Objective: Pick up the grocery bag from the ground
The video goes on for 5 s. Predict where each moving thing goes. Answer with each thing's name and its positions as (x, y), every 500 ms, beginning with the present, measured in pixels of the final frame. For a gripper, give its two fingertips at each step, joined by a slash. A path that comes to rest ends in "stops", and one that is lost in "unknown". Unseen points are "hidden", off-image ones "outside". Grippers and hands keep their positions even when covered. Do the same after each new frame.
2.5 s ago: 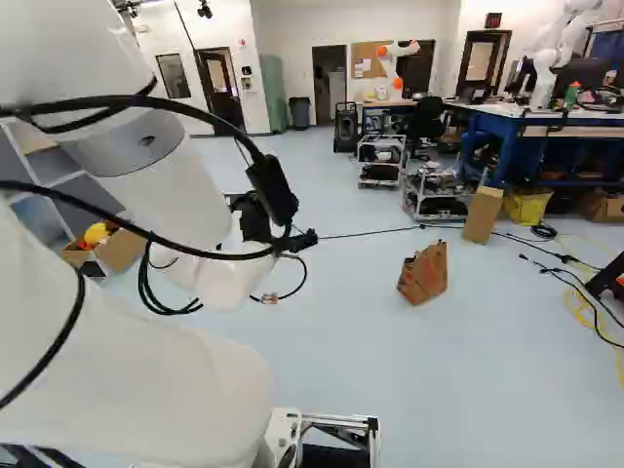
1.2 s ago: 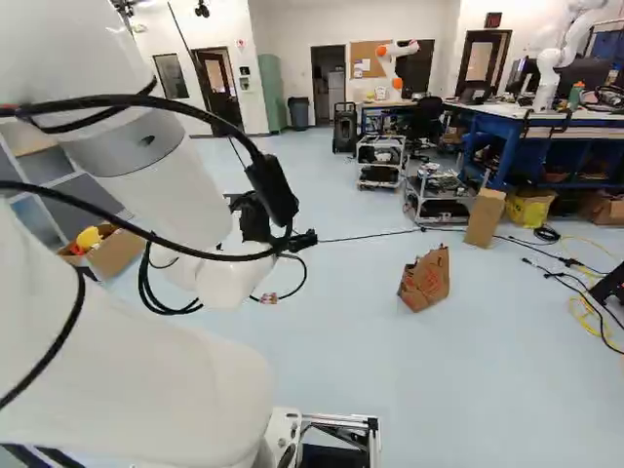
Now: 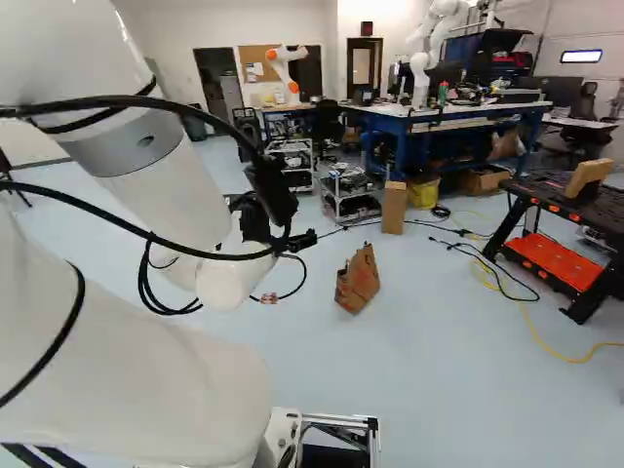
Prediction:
brown paper grocery bag: (358, 281) (327, 285) (302, 294) (297, 308) (292, 327) stops
black two-finger gripper: (232, 198)/(291, 198) (232, 198)/(291, 198) (232, 198)/(291, 198) (232, 198)/(291, 198) (232, 198)/(291, 198) (244, 188)/(298, 190) (256, 186)/(304, 188) (263, 193)/(307, 195) (266, 211)/(307, 210) (267, 238)/(305, 234) (267, 268)/(302, 263)

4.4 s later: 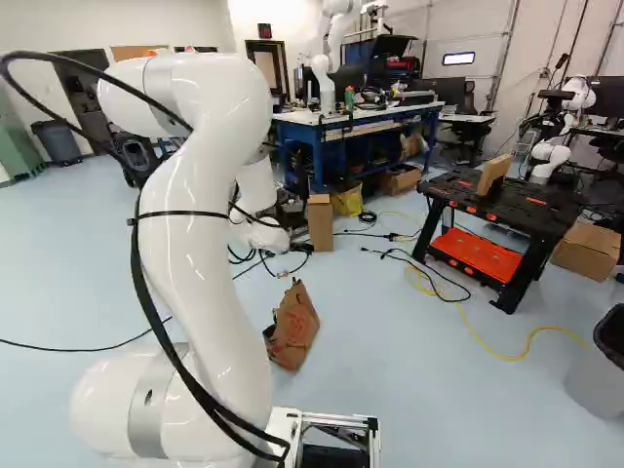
black two-finger gripper: (267, 231)/(305, 227) (267, 264)/(303, 259) (266, 283)/(298, 276) (264, 294)/(298, 288) (264, 303)/(298, 297) (265, 309)/(299, 304) (267, 314)/(300, 309) (270, 319)/(301, 314) (273, 323)/(301, 319) (281, 325)/(293, 323) (285, 323)/(290, 322)

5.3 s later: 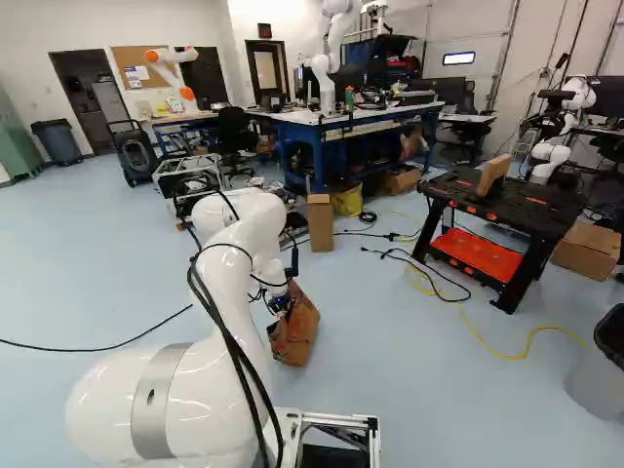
brown paper grocery bag: (293, 326) (292, 320) (291, 315) (290, 309) (289, 305) (286, 305) (283, 305) (279, 304) (277, 303) (275, 303) (276, 296)
black two-finger gripper: (285, 321)/(290, 320) (284, 316)/(289, 315) (283, 311)/(288, 310) (282, 306)/(287, 305) (280, 302)/(285, 301) (277, 302)/(282, 301) (274, 301)/(278, 300) (270, 301)/(275, 300) (267, 300)/(272, 299) (265, 299)/(270, 298) (266, 292)/(271, 291)

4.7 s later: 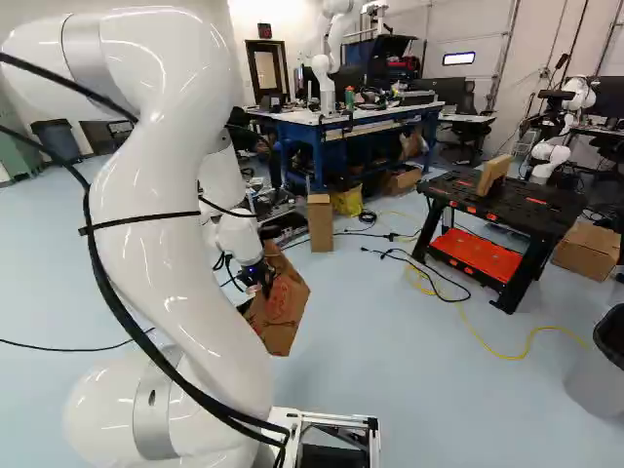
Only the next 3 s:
brown paper grocery bag: (275, 302) (277, 292) (280, 281) (284, 260) (287, 240) (289, 229) (291, 222)
black two-finger gripper: (264, 298)/(269, 297) (267, 289)/(272, 288) (271, 277)/(276, 276) (272, 250)/(277, 249) (270, 222)/(275, 221) (268, 208)/(273, 207) (266, 200)/(272, 199)

